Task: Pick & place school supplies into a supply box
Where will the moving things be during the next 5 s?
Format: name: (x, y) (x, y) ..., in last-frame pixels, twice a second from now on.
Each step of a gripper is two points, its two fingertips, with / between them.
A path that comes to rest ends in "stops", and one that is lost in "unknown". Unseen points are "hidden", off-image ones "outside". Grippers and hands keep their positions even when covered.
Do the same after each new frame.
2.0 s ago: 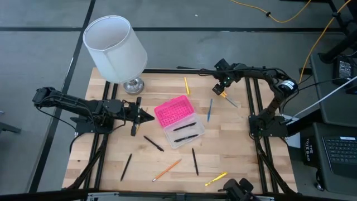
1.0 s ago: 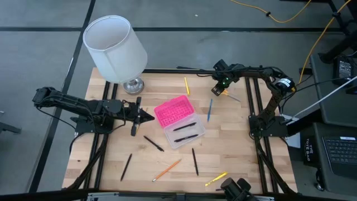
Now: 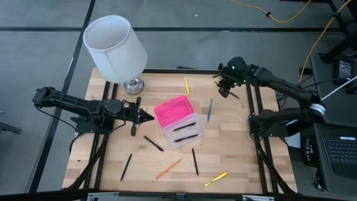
yellow-handled scissors: (225, 90) (221, 93) (219, 99) (219, 103) (213, 110) (200, 115) (188, 121) (182, 126) (183, 128) stops
robot's right gripper: (217, 85)/(218, 83) (215, 93)/(216, 90) (217, 101)/(218, 98) (218, 106)/(218, 103) (211, 113)/(211, 110) (190, 119)/(190, 116) (176, 123)/(177, 121) (177, 127)/(177, 124) (177, 127)/(177, 125) stops

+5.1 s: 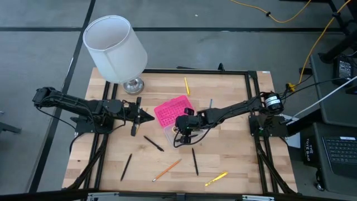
robot's right gripper: (178, 129)/(178, 127) (178, 130)/(179, 126) (178, 130)/(179, 126) (178, 130)/(179, 127) (178, 130)/(178, 126) (179, 130)/(179, 128) (178, 131)/(179, 128) (178, 133)/(178, 129) (178, 134)/(179, 128) (182, 123)/(182, 120) (189, 124)/(189, 124)

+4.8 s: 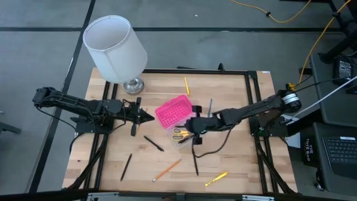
robot's left gripper: (155, 119)/(155, 119) (156, 117)/(156, 117) (155, 119)/(155, 119) (151, 119)/(151, 119) (148, 118)/(149, 119) (136, 117)/(141, 120) (137, 118)/(141, 121) (140, 119)/(143, 121) stops
robot's right gripper: (185, 125)/(185, 125) (194, 126)/(194, 126) (198, 125)/(198, 124) stops

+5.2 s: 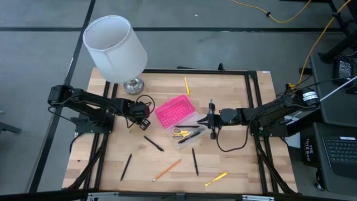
yellow wooden pencil: (140, 121) (144, 116) (155, 115) (164, 118) (172, 122) (180, 126) (184, 129) (186, 132) stops
robot's left gripper: (142, 120)/(142, 120) (146, 114)/(146, 114) (159, 114)/(159, 114) (167, 118)/(167, 118) (179, 123)/(179, 123) (186, 126)/(186, 126) (187, 125)/(187, 125) (186, 128)/(186, 128) (186, 127)/(186, 129) (183, 125)/(183, 127) (173, 124)/(172, 124)
robot's right gripper: (197, 123)/(197, 122) (198, 124)/(198, 123) (198, 126)/(198, 125) (197, 126)/(197, 125) (197, 123)/(197, 122) (205, 117)/(205, 116) (206, 117)/(206, 116) (206, 117)/(206, 116) (206, 117)/(206, 116) (204, 119)/(204, 119) (203, 119)/(203, 118)

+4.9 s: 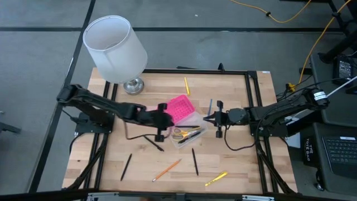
robot's left gripper: (174, 124)/(174, 124) (167, 120)/(167, 120) stops
robot's right gripper: (203, 119)/(203, 118) (203, 104)/(204, 103) (203, 93)/(203, 93) (211, 94)/(211, 94) (213, 95)/(214, 95) (215, 100)/(218, 99) (212, 100)/(216, 99) (211, 103)/(215, 102) (208, 106)/(212, 105) stops

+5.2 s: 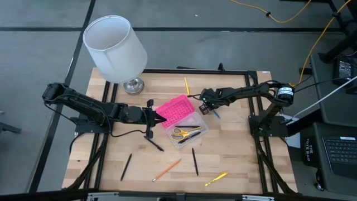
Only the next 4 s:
blue pen: (213, 111) (213, 109) (208, 104) (205, 109) (204, 120) (199, 127) (193, 134) (189, 135) (186, 134)
robot's right gripper: (210, 105)/(211, 104) (210, 104)/(210, 103) (204, 102)/(205, 101) (205, 109)/(205, 108) (206, 122)/(206, 121) (203, 128)/(203, 127) (197, 134)/(197, 133) (186, 140)/(185, 139) (184, 133)/(183, 132)

